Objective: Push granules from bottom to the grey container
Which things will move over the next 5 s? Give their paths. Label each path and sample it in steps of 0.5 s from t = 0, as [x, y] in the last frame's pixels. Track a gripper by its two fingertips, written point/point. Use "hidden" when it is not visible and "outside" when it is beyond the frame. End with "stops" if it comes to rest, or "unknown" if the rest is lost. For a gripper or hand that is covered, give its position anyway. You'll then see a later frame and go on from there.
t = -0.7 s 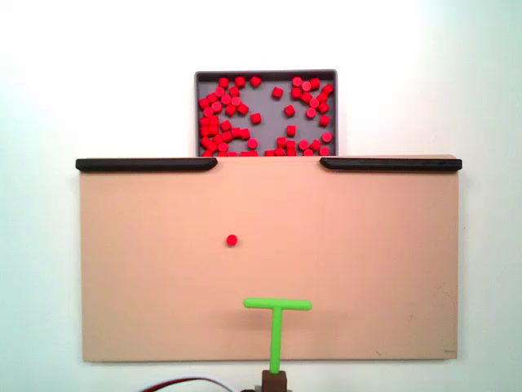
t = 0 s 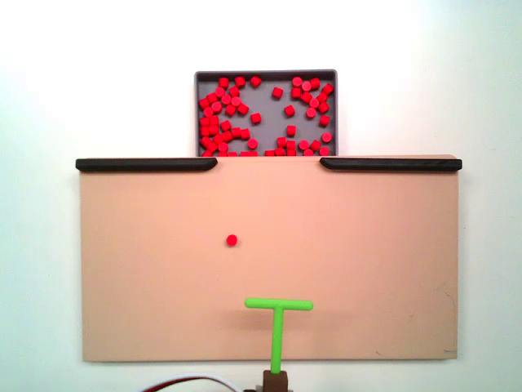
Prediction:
green T-shaped pusher with brown handle: [277, 341] [275, 341] [272, 341] [272, 342] [270, 343] [262, 342] [254, 331] [247, 320] [244, 315] [245, 314] [241, 303]
black robot gripper: [259, 390]/[291, 390] [256, 390]/[289, 390] [254, 390]/[287, 390] [253, 389]/[286, 390] [251, 389]/[284, 390] [244, 386]/[275, 387] [238, 371]/[270, 372] [232, 356]/[264, 356] [230, 349]/[262, 349] [230, 347]/[261, 347] [225, 334]/[256, 336]

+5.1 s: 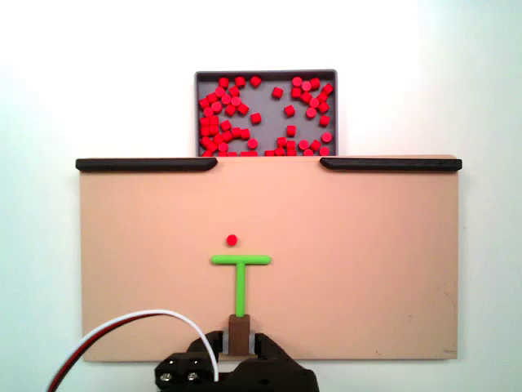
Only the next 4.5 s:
red cylindrical granule: [232, 240] [234, 220] [237, 201] [239, 181] [240, 170] [242, 159] [243, 148] stops
green T-shaped pusher with brown handle: [240, 301] [243, 278] [245, 255] [248, 233] [256, 233] [265, 233] [273, 233] [265, 308] [256, 334] [243, 334]
black robot gripper: [223, 332]/[255, 333] [225, 309]/[257, 311] [227, 286]/[259, 289] [229, 263]/[261, 266] [238, 266]/[271, 268] [247, 268]/[282, 270] [256, 271]/[292, 271] [248, 351]/[288, 351] [239, 379]/[279, 379] [228, 380]/[268, 378]

